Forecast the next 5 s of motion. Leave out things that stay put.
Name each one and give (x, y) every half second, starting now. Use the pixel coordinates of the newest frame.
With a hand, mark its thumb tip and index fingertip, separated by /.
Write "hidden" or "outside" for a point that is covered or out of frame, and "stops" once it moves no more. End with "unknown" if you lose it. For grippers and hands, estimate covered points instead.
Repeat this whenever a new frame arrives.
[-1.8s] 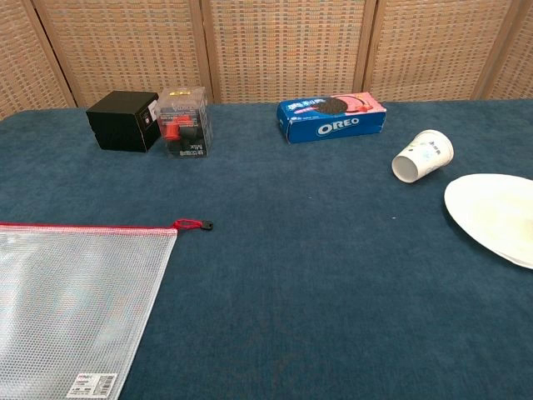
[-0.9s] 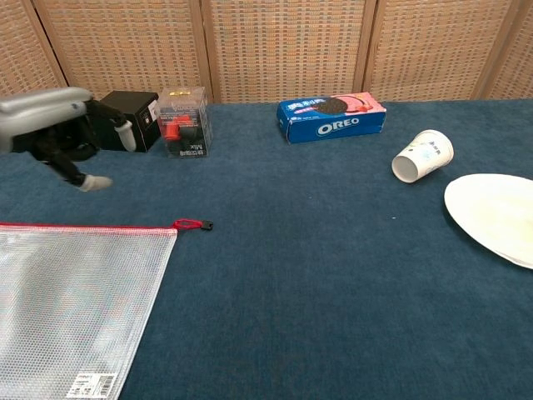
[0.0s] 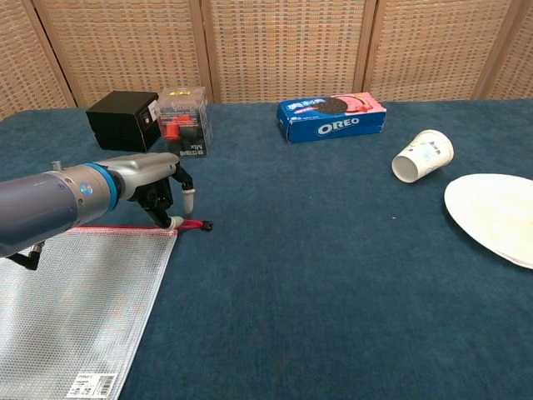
clear mesh pouch with red zipper: (29, 312) (29, 312) (29, 312) (29, 312) (35, 311) (61, 302) (107, 286) (147, 273) (168, 267) (186, 262) (199, 258)
left robot hand: (182, 220)/(189, 212) (187, 226)/(194, 217) (192, 231)/(198, 221) (192, 229)/(197, 223) (192, 212)/(196, 208) (200, 180)/(202, 176) (222, 144)/(225, 140) (249, 121)/(251, 116) (267, 112)/(270, 107) (283, 106)/(285, 101) (292, 99)/(294, 94)
right robot hand: outside outside outside outside outside outside (531, 190)/(478, 135) (426, 192)/(388, 141) (349, 180)/(327, 144) (293, 167)/(285, 146) (267, 165)/(269, 145)

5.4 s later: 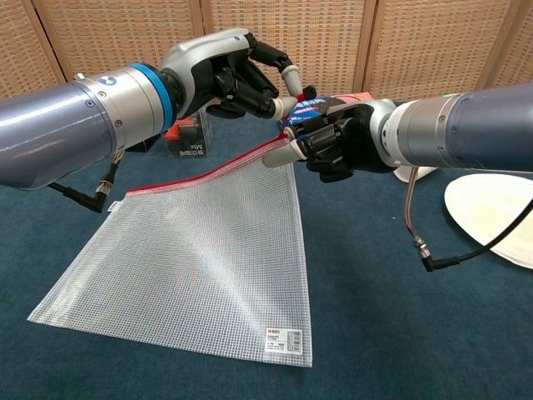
clear mesh pouch with red zipper: (201, 259) (201, 259) (202, 259) (207, 258) (215, 257) (223, 250) (237, 240) (271, 226) (304, 209) (305, 184) (295, 151)
left robot hand: (296, 101)/(297, 95) (297, 102)/(299, 96) (299, 102)/(301, 96) (298, 102)/(299, 97) (287, 109)/(289, 103) (270, 109)/(272, 103) (252, 111)/(255, 103) (240, 113)/(243, 105) (230, 112)/(231, 105) (209, 111)/(211, 105) (175, 103)/(178, 98)
right robot hand: (264, 161)/(268, 143) (268, 161)/(272, 145) (269, 157)/(272, 147) (274, 155)/(276, 148) (280, 152)/(282, 147) (280, 137)/(283, 131) (278, 114)/(282, 109) (280, 83)/(284, 81) (288, 54)/(294, 54) (306, 25)/(312, 27) (350, 7)/(355, 9)

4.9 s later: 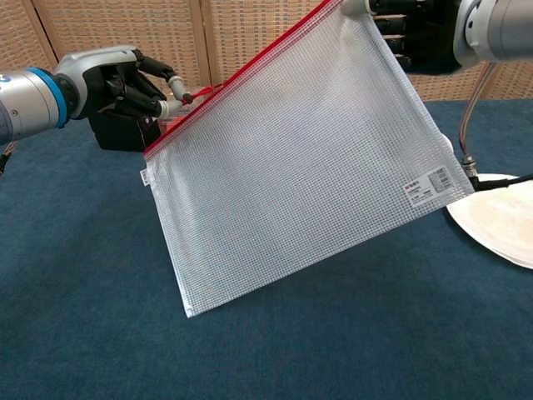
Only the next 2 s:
clear mesh pouch with red zipper: (291, 154) (311, 139) (320, 138) (299, 162) (278, 233)
left robot hand: (181, 104)/(183, 99) (155, 99)/(157, 94) (140, 98)/(142, 92) (133, 102)/(139, 82) (102, 102)/(107, 18)
right robot hand: (341, 7)/(346, 10) (383, 7)/(388, 10) (408, 22)/(412, 22) (405, 47)/(412, 37) (432, 87)/(442, 33)

